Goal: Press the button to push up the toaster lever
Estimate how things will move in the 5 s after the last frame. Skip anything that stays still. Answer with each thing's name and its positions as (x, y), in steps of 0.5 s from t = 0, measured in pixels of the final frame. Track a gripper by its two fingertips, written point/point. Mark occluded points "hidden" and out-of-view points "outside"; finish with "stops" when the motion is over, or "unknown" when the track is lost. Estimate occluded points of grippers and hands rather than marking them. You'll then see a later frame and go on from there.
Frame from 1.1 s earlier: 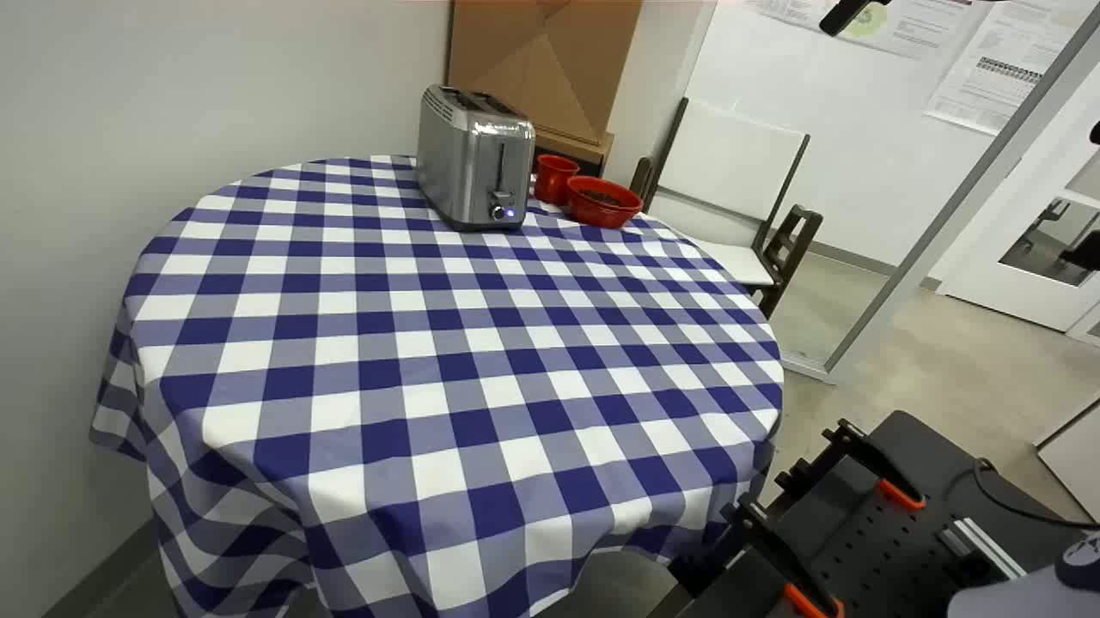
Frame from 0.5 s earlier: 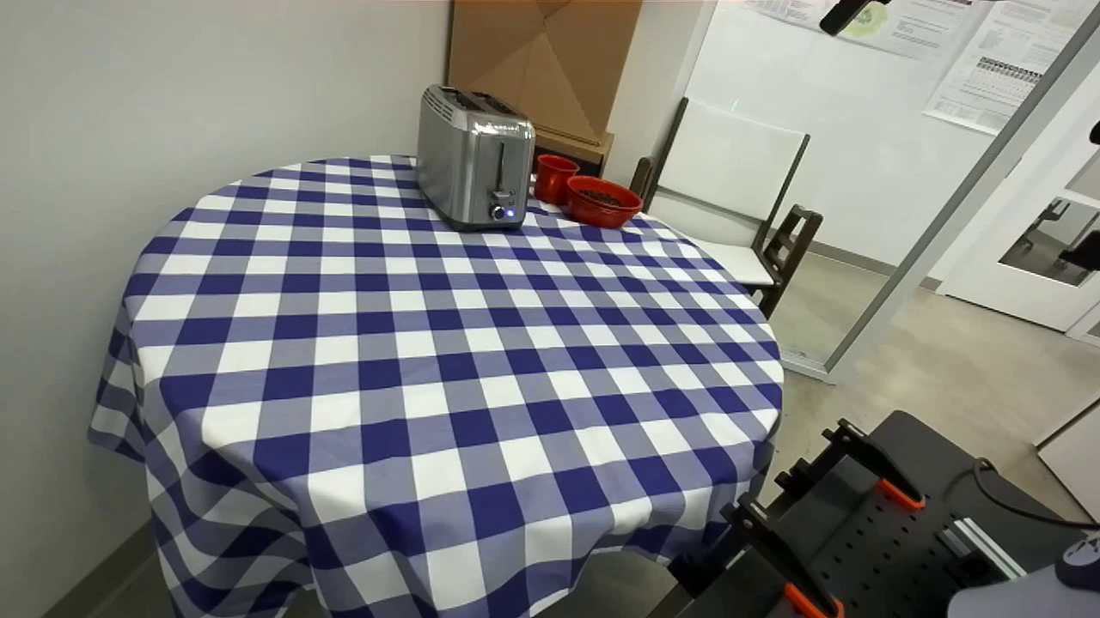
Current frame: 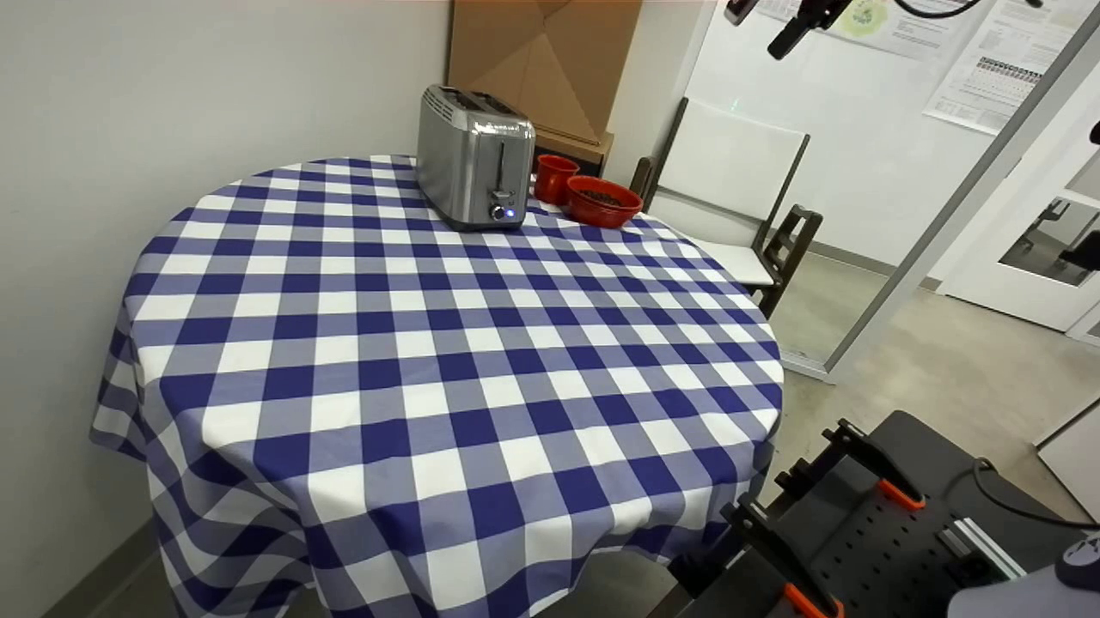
gripper: (770, 55)/(729, 25) (694, 121)/(650, 107) (642, 148)/(600, 141) (611, 176)/(571, 179) (590, 194)/(552, 200) (573, 196)/(535, 202) (562, 193)/(524, 199) (562, 195)/(525, 201) (559, 201)/(522, 207) (559, 209)/(522, 215) (557, 212)/(520, 219)

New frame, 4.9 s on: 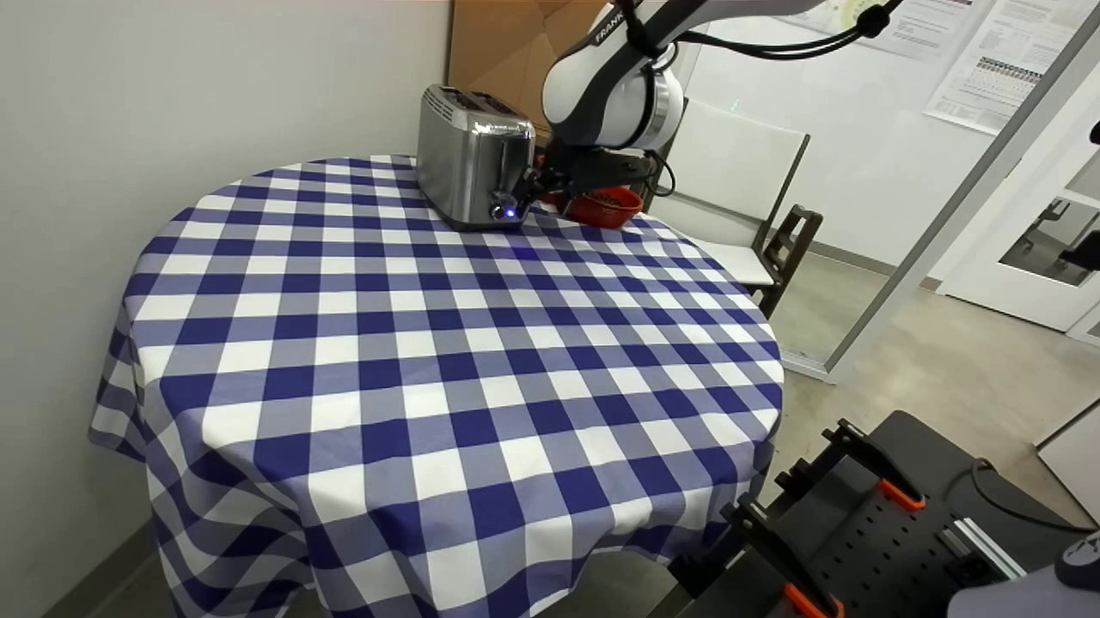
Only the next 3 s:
black toaster lever: (502, 196) (508, 154) stops
gripper: (558, 211)/(521, 218) (552, 209)/(515, 216) (549, 213)/(512, 220) (541, 208)/(500, 207) (561, 164)/(518, 157) (607, 127)/(561, 111) (693, 96)/(654, 67)

